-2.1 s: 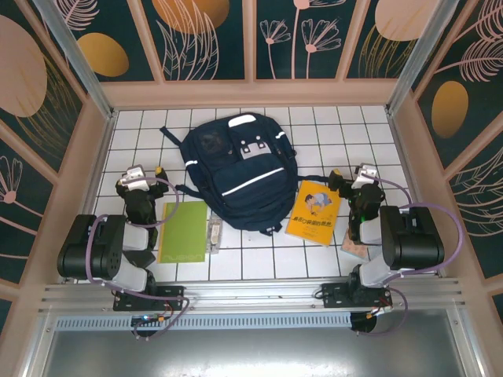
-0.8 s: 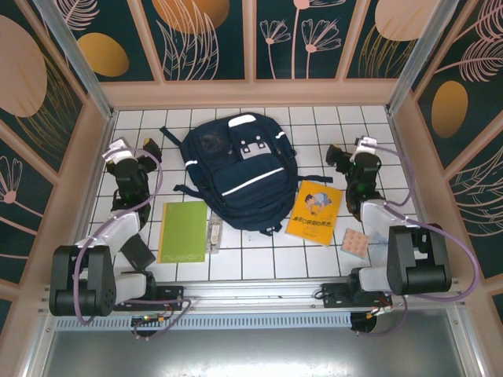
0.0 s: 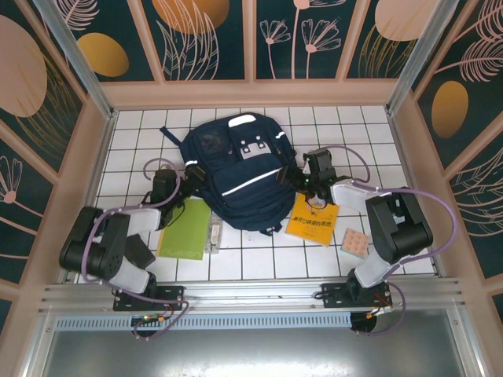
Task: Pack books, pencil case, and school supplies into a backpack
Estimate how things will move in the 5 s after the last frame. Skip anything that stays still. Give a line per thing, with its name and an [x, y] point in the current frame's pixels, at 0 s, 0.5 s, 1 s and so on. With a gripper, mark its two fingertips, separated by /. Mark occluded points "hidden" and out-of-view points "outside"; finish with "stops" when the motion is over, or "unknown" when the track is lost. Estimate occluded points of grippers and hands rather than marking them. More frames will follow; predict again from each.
navy backpack: [241, 170] [246, 165] [250, 159] [265, 155] [267, 155] [267, 152] [271, 147] [273, 145] stops
green notebook: [185, 228] [177, 188] stops
left gripper: [198, 167]/[204, 177] [214, 142]/[218, 151] [221, 126]/[225, 136] [228, 128]/[231, 139] [231, 157]/[235, 168] [237, 151]/[241, 161] [235, 130]/[239, 141] [237, 133]/[241, 143] [240, 139]/[244, 149] [237, 139]/[241, 149] [233, 139]/[237, 148]
right gripper: [278, 180]/[284, 168] [278, 178]/[284, 165] [265, 181]/[271, 168] [292, 160]/[297, 146] [304, 147]/[308, 135] [300, 155]/[304, 144] [293, 166]/[298, 155] [299, 165]/[304, 154] [306, 162]/[311, 152] [311, 159]/[315, 150] [312, 162]/[317, 153]

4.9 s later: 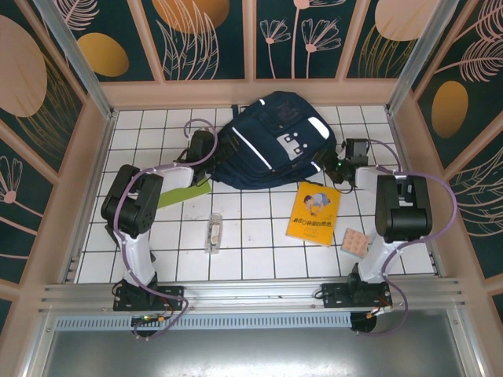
navy backpack: [274, 142] [273, 142] [267, 138] [260, 134] [254, 132] [254, 132] [253, 133] [254, 133] [257, 134] [264, 135] [268, 136]
left gripper: [233, 139]/[237, 148] [233, 139]/[237, 148] [241, 140]/[244, 150] [253, 148]/[254, 158] [275, 172]/[276, 183] [278, 167]/[278, 178] [270, 165]/[272, 173] [264, 167]/[266, 174] [259, 172]/[260, 180] [251, 178]/[251, 186] [245, 181]/[244, 190]
right gripper: [314, 162]/[318, 152] [309, 164]/[314, 156] [298, 154]/[302, 147] [289, 145]/[293, 139] [287, 140]/[291, 133] [286, 140]/[290, 134] [286, 145]/[290, 139] [288, 148]/[292, 141] [292, 149]/[296, 142] [299, 149]/[303, 143] [305, 148]/[309, 142]

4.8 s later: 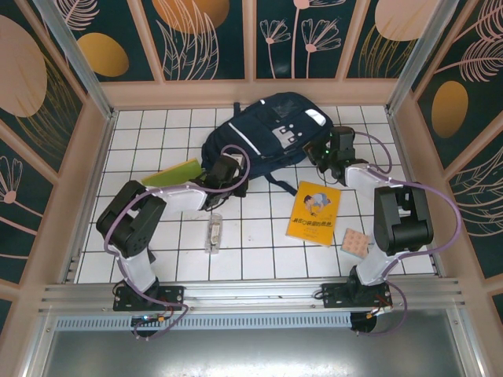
navy backpack: [267, 136] [270, 137] [270, 139] [270, 140] [272, 141] [270, 141] [271, 141] [272, 142] [263, 146] stops
left gripper: [247, 181]/[246, 189] [243, 181]/[241, 191] [250, 181]/[249, 188] [257, 177]/[257, 185] [262, 179]/[262, 186] [254, 181]/[253, 188] [253, 182]/[251, 189] [251, 183]/[250, 190] [261, 184]/[260, 191] [265, 185]/[264, 192] [259, 185]/[258, 192]
right gripper: [304, 149]/[308, 143] [307, 147]/[311, 141] [308, 137]/[313, 129] [307, 169]/[299, 154] [283, 182]/[277, 164] [278, 175]/[279, 169] [284, 168]/[286, 162] [290, 160]/[293, 155] [297, 161]/[295, 150] [284, 182]/[277, 165] [278, 179]/[278, 171]

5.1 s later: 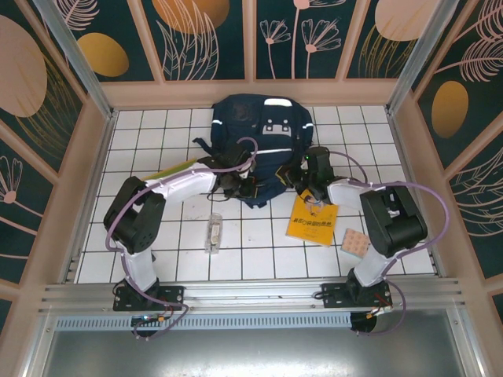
left gripper: [257, 185]/[256, 192] [244, 181]/[243, 187] [258, 183]/[257, 190] [273, 180]/[273, 187] [279, 179]/[278, 186] [262, 180]/[261, 187] [247, 174]/[247, 180] [233, 165]/[233, 172] [222, 159]/[222, 167] [230, 163]/[230, 175] [263, 181]/[261, 192]
right gripper: [277, 176]/[280, 170] [282, 170]/[285, 165] [291, 154]/[294, 146] [299, 155]/[297, 143] [291, 172]/[291, 163] [290, 172]/[292, 166] [289, 169]/[292, 164] [288, 168]/[291, 162] [285, 166]/[289, 159] [289, 172]/[292, 164] [307, 192]/[308, 184]

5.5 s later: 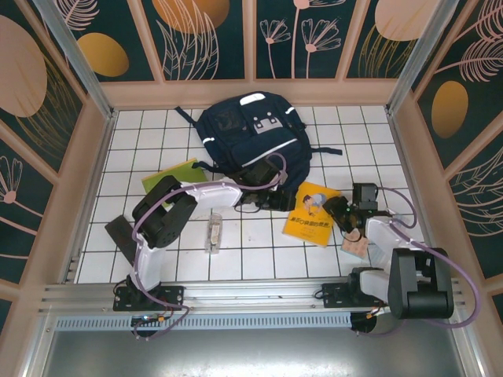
yellow book: [312, 214] [306, 212] [305, 210] [306, 207] [306, 204] [308, 202] [311, 202] [306, 179] [287, 171] [278, 168] [270, 152]
left gripper: [296, 198]/[293, 210] [299, 200]/[297, 209] [302, 200]/[300, 209] [301, 196]/[296, 207] [300, 192]/[291, 204] [299, 189]/[289, 202] [299, 187]/[288, 201] [284, 161]/[286, 169] [278, 164]/[278, 174] [272, 166]/[271, 173] [264, 153]/[264, 157]
right gripper: [325, 212]/[325, 203] [321, 211]/[320, 203] [322, 211]/[324, 207] [323, 204]/[324, 200] [323, 198]/[324, 193] [322, 194]/[324, 190] [320, 193]/[322, 189] [317, 174]/[319, 170] [301, 168]/[303, 164] [299, 165]/[297, 155] [293, 170]/[286, 154]

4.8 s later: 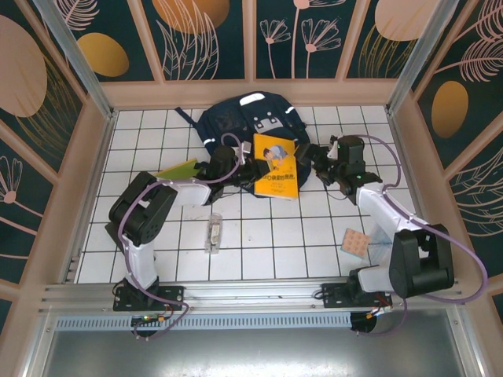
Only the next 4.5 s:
yellow book: [275, 167] [263, 136] [264, 145] [301, 143] [334, 143] [339, 150] [344, 157] [324, 162] [284, 152] [264, 141]
left gripper: [269, 166]/[268, 170] [258, 138]/[260, 142] [256, 144]/[259, 150] [269, 140]/[271, 148] [279, 139]/[279, 146] [279, 141]/[279, 147] [278, 142]/[278, 147] [277, 135]/[277, 140] [276, 130]/[276, 134] [277, 129]/[277, 134]
right gripper: [301, 163]/[296, 150] [283, 178]/[274, 158] [276, 168]/[273, 156] [305, 159]/[307, 153] [334, 159]/[337, 153] [338, 164]/[341, 159] [343, 170]/[346, 165] [327, 174]/[330, 169] [294, 167]/[296, 162] [278, 159]/[281, 152]

